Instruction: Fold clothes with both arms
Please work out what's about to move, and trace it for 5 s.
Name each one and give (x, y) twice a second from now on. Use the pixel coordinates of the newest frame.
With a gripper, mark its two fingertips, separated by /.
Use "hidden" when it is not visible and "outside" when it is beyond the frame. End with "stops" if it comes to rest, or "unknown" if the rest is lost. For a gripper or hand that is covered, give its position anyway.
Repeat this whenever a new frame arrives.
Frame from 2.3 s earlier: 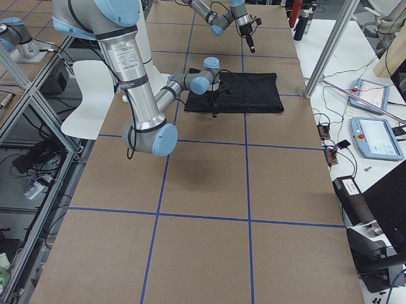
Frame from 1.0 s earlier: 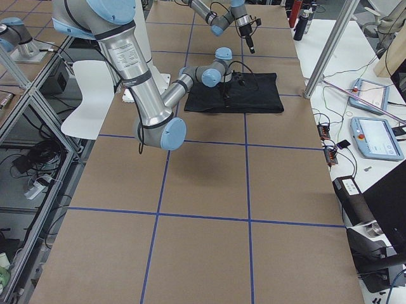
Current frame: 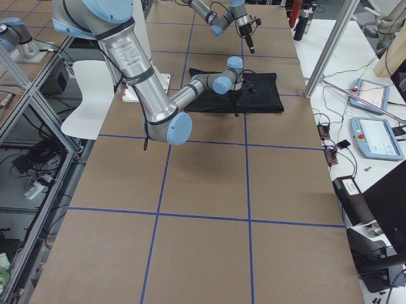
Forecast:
robot's left gripper: (252, 51)/(253, 53) (252, 52)/(253, 53) (252, 52)/(253, 53) (252, 52)/(253, 53) (252, 52)/(253, 53) (252, 52)/(253, 53) (252, 52)/(253, 53) (252, 52)/(253, 53) (252, 51)/(253, 53) (252, 51)/(253, 51) (245, 48)/(245, 49)
robot's right gripper: (232, 106)/(236, 116) (237, 110)/(242, 120) (237, 103)/(242, 113) (232, 97)/(238, 107) (229, 101)/(234, 110) (227, 106)/(232, 116) (226, 112)/(231, 122) (228, 111)/(233, 121) (234, 103)/(239, 114) (241, 100)/(246, 111) (238, 89)/(240, 101)

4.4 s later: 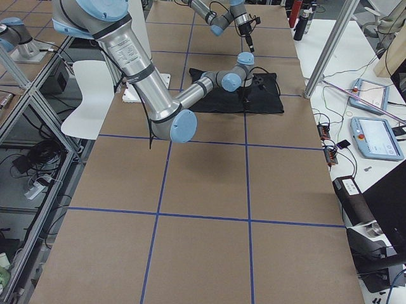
robot's left gripper: (252, 51)/(253, 52) (248, 48)/(248, 49) (235, 50)/(237, 50) (212, 53)/(214, 52) (200, 62)/(203, 62) (194, 68)/(197, 70) (191, 70)/(194, 72) (189, 72)/(191, 75) (191, 73)/(192, 74) (194, 72)/(196, 73) (195, 72)/(196, 73)
robot's right gripper: (239, 102)/(244, 112) (239, 91)/(242, 102) (230, 82)/(231, 96) (222, 76)/(221, 90) (219, 76)/(218, 90) stops

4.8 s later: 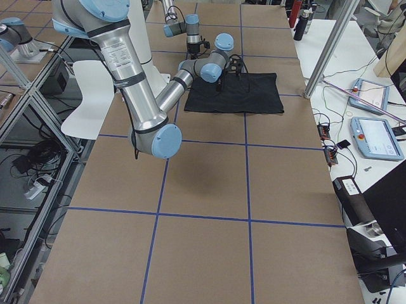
robot's right gripper: (219, 76)/(218, 90) (219, 76)/(218, 90) (218, 77)/(217, 91) (213, 79)/(211, 92) (206, 85)/(203, 97) (200, 92)/(197, 103) (195, 96)/(192, 107) (192, 98)/(189, 108) (191, 98)/(188, 108) (191, 101)/(188, 110) (191, 102)/(188, 111)

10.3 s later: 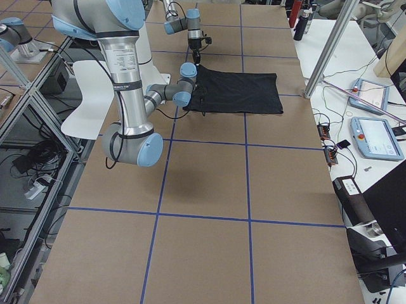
robot's right gripper: (191, 97)/(187, 109) (189, 97)/(185, 109) (189, 98)/(184, 110) (190, 97)/(185, 109) (191, 97)/(186, 109) (191, 98)/(186, 110) (190, 100)/(187, 109) (189, 101)/(187, 107) (188, 103)/(188, 103) (188, 104)/(188, 104) (181, 102)/(181, 102)

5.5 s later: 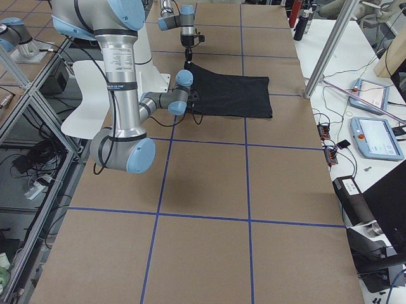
black cloth garment: (225, 94) (226, 95) (226, 95) (229, 94) (234, 93) (239, 92) (244, 92) (247, 93) (250, 93) stops
robot's left gripper: (189, 67)/(189, 67) (181, 67)/(181, 67) (193, 64)/(193, 64) (212, 65)/(212, 65) (228, 58)/(228, 58) (240, 60)/(240, 60) (252, 60)/(252, 60) (259, 62)/(259, 62) (265, 61)/(265, 61) (270, 65)/(270, 65) (272, 68)/(272, 68)
robot's right gripper: (175, 103)/(175, 103) (174, 101)/(174, 101) (184, 98)/(184, 98) (202, 92)/(202, 92) (223, 94)/(223, 94) (241, 93)/(241, 93) (248, 94)/(248, 94) (251, 94)/(251, 94) (253, 92)/(253, 93) (253, 98)/(253, 98) (254, 99)/(253, 100)

